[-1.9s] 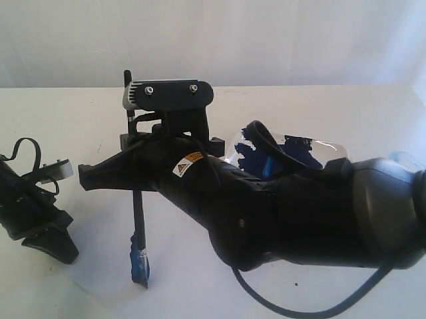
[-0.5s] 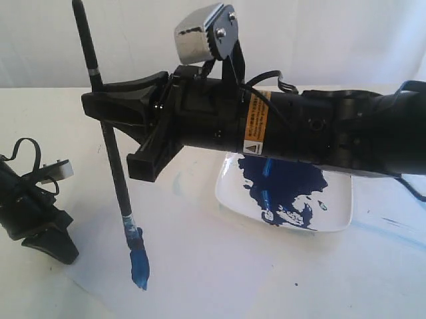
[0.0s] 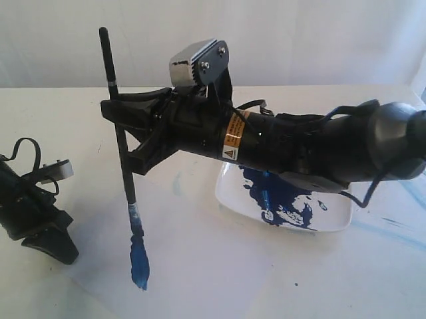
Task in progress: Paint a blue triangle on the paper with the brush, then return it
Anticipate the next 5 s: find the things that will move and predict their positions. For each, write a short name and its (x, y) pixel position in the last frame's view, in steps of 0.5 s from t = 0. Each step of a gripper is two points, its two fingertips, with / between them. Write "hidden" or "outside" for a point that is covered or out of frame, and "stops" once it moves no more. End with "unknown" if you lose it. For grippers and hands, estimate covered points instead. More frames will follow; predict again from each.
black paintbrush: (120, 132) (116, 132) (119, 137) (122, 142) (129, 143) (136, 144) (141, 146) (144, 148) (153, 148) (149, 144) (95, 149)
robot's right gripper: (102, 106)/(108, 101) (98, 106)/(105, 101) (102, 109)/(108, 105) (102, 117)/(108, 112) (110, 114)/(116, 110) (118, 117)/(125, 112) (120, 121)/(126, 116) (124, 125)/(130, 120) (130, 124)/(136, 119) (134, 120)/(140, 116) (71, 132)/(76, 124)

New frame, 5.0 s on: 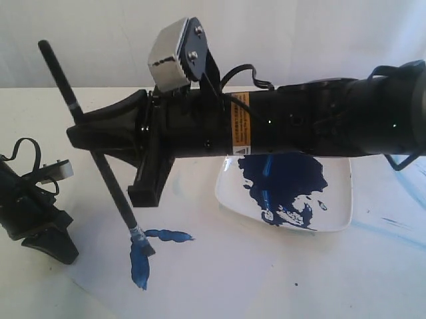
black paintbrush: (95, 149) (89, 196) (89, 195) (95, 193) (100, 191) (107, 187) (115, 182) (126, 175) (135, 168) (136, 147) (168, 87)
robot's right gripper: (71, 132)/(76, 124) (61, 186)/(64, 176) (60, 184)/(63, 174) (67, 182)/(70, 174) (73, 181)/(77, 172) (80, 176)/(84, 167) (85, 172)/(89, 164) (99, 159)/(103, 151) (109, 153)/(113, 145) (109, 141)/(113, 133) (140, 54)/(145, 47)

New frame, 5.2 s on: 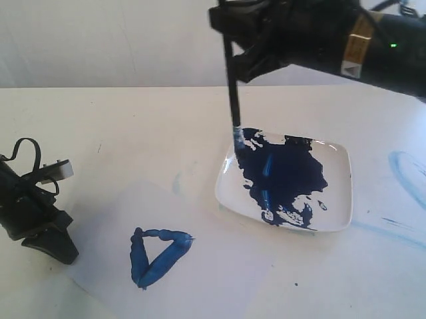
black paintbrush: (230, 68) (316, 73) (350, 93) (349, 125) (345, 148) (342, 157) (340, 166) (342, 175) (344, 160) (342, 163) (337, 170)
robot's right gripper: (215, 16)/(222, 11) (387, 10)/(393, 15) (394, 58)/(398, 64) (385, 103)/(388, 109) (384, 130)/(386, 136) (380, 140)/(383, 147) (376, 149)/(380, 157) (373, 158)/(378, 165) (388, 147)/(390, 156) (381, 148)/(383, 156) (377, 155)/(380, 165)

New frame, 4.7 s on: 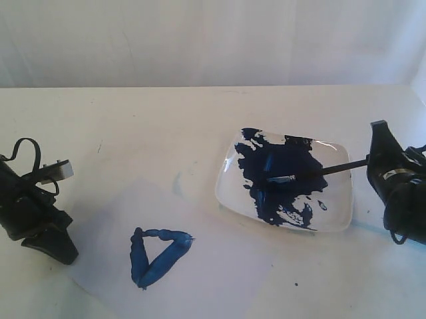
robot's left gripper: (81, 233)/(83, 234) (81, 233)/(83, 234) (81, 233)/(83, 234) (83, 230)/(85, 230) (61, 139)/(63, 139) outside outside outside outside outside outside
robot's right gripper: (378, 154)/(381, 162) (376, 152)/(381, 169) (379, 147)/(386, 169) (388, 90)/(389, 90) outside outside outside stops

